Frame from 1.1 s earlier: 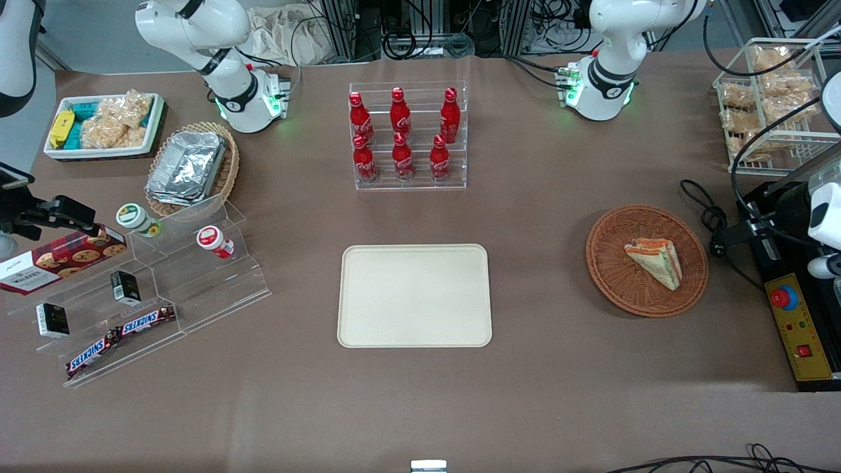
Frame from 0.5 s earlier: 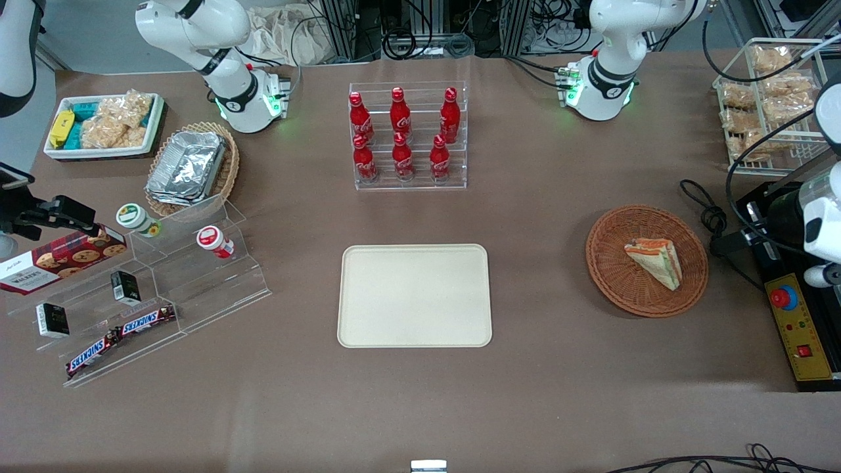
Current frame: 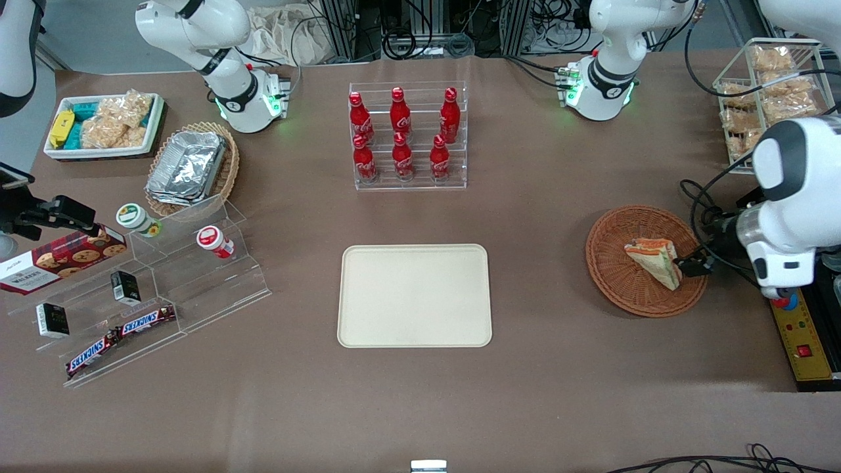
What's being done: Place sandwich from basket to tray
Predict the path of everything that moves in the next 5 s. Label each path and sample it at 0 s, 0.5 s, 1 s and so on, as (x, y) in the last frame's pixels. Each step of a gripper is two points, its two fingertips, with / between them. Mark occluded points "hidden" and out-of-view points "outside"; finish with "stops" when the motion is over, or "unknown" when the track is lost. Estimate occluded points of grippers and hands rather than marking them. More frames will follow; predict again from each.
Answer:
triangular wrapped sandwich: (656, 260) (656, 260) (656, 260) (656, 260) (656, 260) (666, 258) (684, 252) (670, 257) (570, 280) (486, 298) (468, 301)
gripper: (684, 270)/(707, 239) (655, 273)/(671, 242) (656, 262)/(670, 231) (663, 265)/(677, 235) (659, 268)/(671, 241) (669, 265)/(675, 254) (709, 249)/(714, 243) (713, 246)/(721, 241) (569, 281)/(576, 279) (477, 292)/(484, 291) (461, 296)/(473, 295)

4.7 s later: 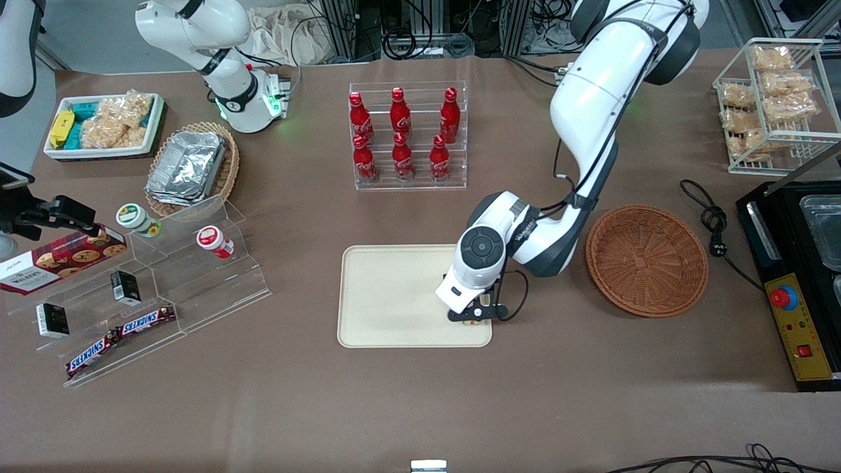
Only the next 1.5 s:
gripper: (468, 291)/(474, 291) (455, 301)/(480, 299) (513, 289)/(555, 278) (589, 251)/(633, 239)

